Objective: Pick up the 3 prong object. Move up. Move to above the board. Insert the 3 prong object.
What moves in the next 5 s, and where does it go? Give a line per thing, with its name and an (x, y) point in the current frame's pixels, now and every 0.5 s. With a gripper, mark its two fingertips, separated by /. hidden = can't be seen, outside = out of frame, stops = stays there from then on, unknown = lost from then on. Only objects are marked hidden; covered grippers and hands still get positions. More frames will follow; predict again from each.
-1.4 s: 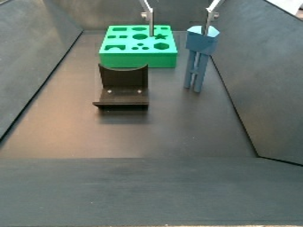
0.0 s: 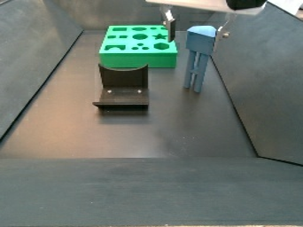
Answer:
blue three-prong object: (200, 55) (200, 55) (200, 55) (200, 55) (200, 55) (200, 55) (201, 55) (203, 55) (205, 50) (209, 33) (217, 18)
gripper: (173, 41)/(212, 50) (174, 44)/(211, 52) (179, 48)/(214, 57) (182, 43)/(218, 53) (180, 44)/(214, 53) (183, 46)/(216, 55) (194, 47)/(208, 52) (195, 47)/(210, 51) (197, 44)/(213, 48) (201, 25)/(217, 29) (209, 4)/(228, 6)

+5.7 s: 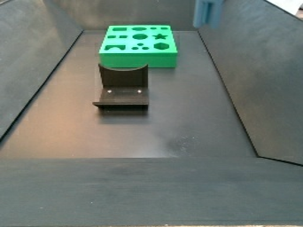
blue three-prong object: (209, 6) (188, 2) hidden hidden (156, 3) (155, 4) (154, 6) (147, 7) (141, 9) (142, 11) (141, 13)
gripper: outside outside outside outside outside outside outside outside outside outside (135, 0)/(149, 1)

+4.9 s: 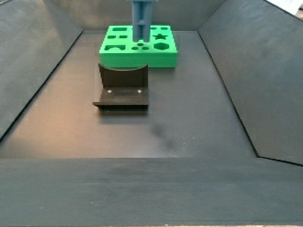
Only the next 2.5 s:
blue three-prong object: (142, 12) (141, 15) (141, 18) (142, 18) (143, 23) (143, 32)
gripper: outside (134, 4)/(148, 4) (134, 9)/(148, 9) (134, 9)/(148, 10) (137, 14)/(150, 15) (136, 26)/(148, 27)

